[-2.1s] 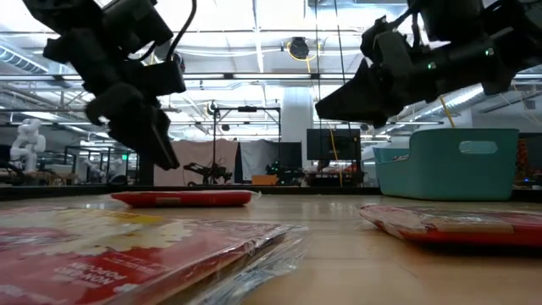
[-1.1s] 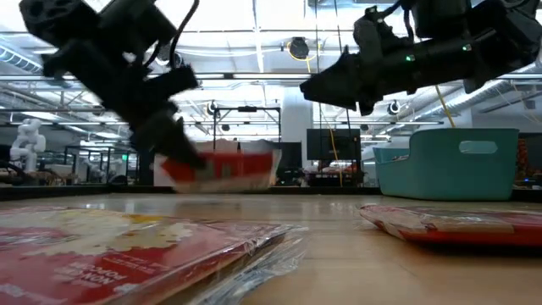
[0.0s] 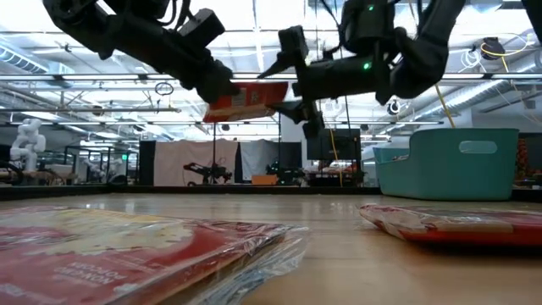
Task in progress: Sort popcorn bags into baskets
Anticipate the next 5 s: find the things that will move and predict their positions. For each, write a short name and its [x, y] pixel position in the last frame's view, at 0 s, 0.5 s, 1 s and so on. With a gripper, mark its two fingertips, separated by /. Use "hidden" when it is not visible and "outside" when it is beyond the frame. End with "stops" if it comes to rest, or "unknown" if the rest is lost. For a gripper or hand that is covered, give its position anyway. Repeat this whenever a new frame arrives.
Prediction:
red popcorn bag: [246, 102] [242, 102] [231, 102] [312, 97] [391, 100] [428, 108] [439, 118] [439, 152] [439, 152] [439, 152] [434, 157]
robot's left gripper: [237, 89]/[238, 90] [237, 93]/[237, 94] [241, 96]/[247, 99] [232, 103]/[237, 103] [238, 98]/[242, 96] [242, 92]/[246, 90] stops
robot's right gripper: [260, 81]/[268, 106] [248, 90]/[254, 109] [243, 96]/[244, 99] [312, 96]/[313, 98] [390, 83]/[391, 85] [424, 105]/[425, 106] [430, 114]/[435, 115] [438, 127]/[444, 124] [431, 125]/[437, 120] [421, 123]/[426, 124] [428, 152]/[429, 152]

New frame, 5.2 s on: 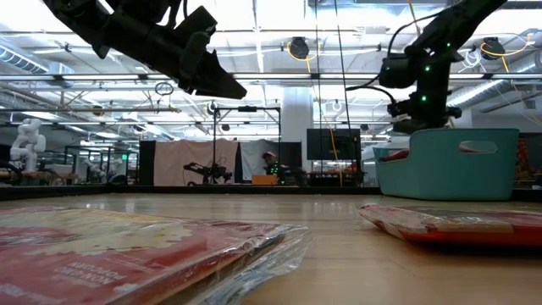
red popcorn bag: [123, 252] [123, 252] [123, 252] [123, 252] [133, 254] [146, 256] [172, 222] [217, 135] [248, 74] [268, 30] [268, 33]
robot's left gripper: [242, 96]/[245, 94] [242, 97]/[245, 95] [211, 132]/[209, 128] [129, 127]/[82, 103] [97, 199]/[25, 189] [77, 246]/[11, 255] [120, 182]/[119, 182] [214, 57]/[214, 56] [235, 28]/[235, 28] outside outside
robot's right gripper: [425, 154]/[426, 154] [418, 145]/[418, 145] [383, 100]/[383, 100] [336, 81]/[336, 81] [330, 96]/[330, 96] [327, 102]/[327, 102] [327, 103]/[327, 103] [324, 100]/[324, 100] [288, 111]/[292, 116] [247, 110]/[256, 119] [247, 49]/[254, 59]

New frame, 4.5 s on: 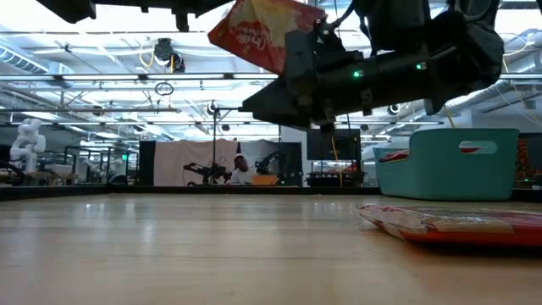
red popcorn bag: [268, 30] [268, 33] [271, 30] [275, 26] [268, 12] [267, 5] [274, 17] [285, 53] [294, 97] [293, 104] [275, 78]
robot's left gripper: outside outside outside outside outside outside outside [241, 25]/[241, 15] [275, 42]/[276, 24] [304, 85]/[306, 78] [291, 56]/[291, 55]
robot's right gripper: [247, 110]/[256, 119] [247, 49]/[254, 59] [246, 81]/[255, 92] [265, 31]/[282, 42] [252, 39]/[265, 57] [253, 36]/[265, 53] outside/[269, 8] [297, 78]/[298, 81] [306, 101]/[306, 103] [310, 115]/[311, 116] [310, 81]/[310, 86]

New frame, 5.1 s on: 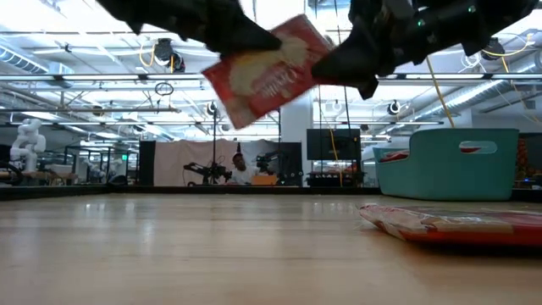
red popcorn bag: [270, 71] [245, 25] [264, 24] [283, 36] [331, 48] [376, 64] [402, 89] [409, 110] [422, 114] [437, 119] [437, 131]
robot's left gripper: [281, 48]/[281, 47] [240, 6]/[240, 5] [248, 9]/[248, 8] [275, 14]/[275, 11] [274, 24]/[277, 14] [273, 52]/[279, 39] [276, 48]/[280, 37] stops
robot's right gripper: [313, 72]/[313, 80] [292, 21]/[294, 39] [285, 28]/[290, 44] [288, 39]/[289, 42] [318, 48]/[318, 49] [388, 66]/[389, 67] [398, 83]/[398, 84] [413, 112]/[414, 113] [413, 102]/[415, 103] [442, 114]/[445, 114] [449, 121]/[460, 122]

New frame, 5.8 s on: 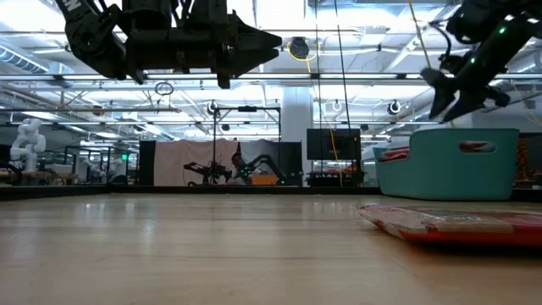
red popcorn bag: [468, 225] [468, 225] [468, 225] [468, 225] [468, 225] [468, 225] [468, 225] [468, 225] [447, 222] [346, 203] [218, 204]
robot's left gripper: [278, 52]/[281, 42] [294, 58]/[292, 48] [292, 62]/[290, 50] [348, 128]/[351, 122] [347, 199]/[350, 206] [354, 137]/[355, 138] [386, 141]/[388, 140] [427, 139]/[434, 136] [384, 207]/[390, 216] [266, 197]/[268, 208] [213, 146]/[212, 153]
robot's right gripper: [431, 116]/[443, 119] [391, 63]/[393, 77] [376, 67]/[376, 80] [369, 64]/[366, 77] [369, 70]/[368, 81] [370, 75]/[370, 84] [370, 77]/[370, 86] [369, 79]/[370, 87] [370, 80]/[371, 88] [371, 86]/[373, 93] [370, 91]/[371, 103]

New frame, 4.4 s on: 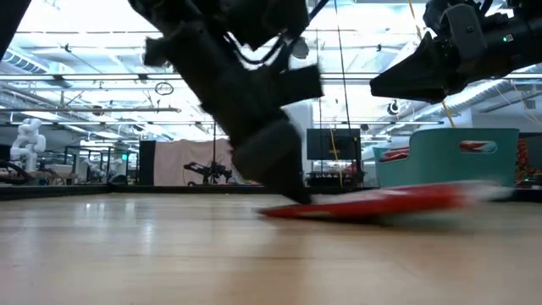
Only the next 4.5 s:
red popcorn bag: [378, 202] [218, 203] [217, 205] [216, 207] [216, 208] [229, 208] [241, 205] [244, 203] [239, 196] [258, 163]
robot's left gripper: [296, 207]/[300, 217] [211, 155]/[211, 162] [175, 195]/[173, 204] [187, 147]/[184, 142] [204, 158]/[203, 158] [199, 196]/[209, 199] [229, 197]/[231, 196] [237, 209]/[238, 209] [238, 208]/[239, 208] [242, 111]/[242, 108]
robot's right gripper: [371, 85]/[372, 93] [372, 88]/[373, 99] [320, 108]/[322, 120] [326, 146]/[332, 152] [335, 138]/[346, 159] [328, 124]/[337, 145] [346, 123]/[344, 137] [312, 190]/[302, 170] [301, 208]/[298, 199] [310, 150]/[309, 148]

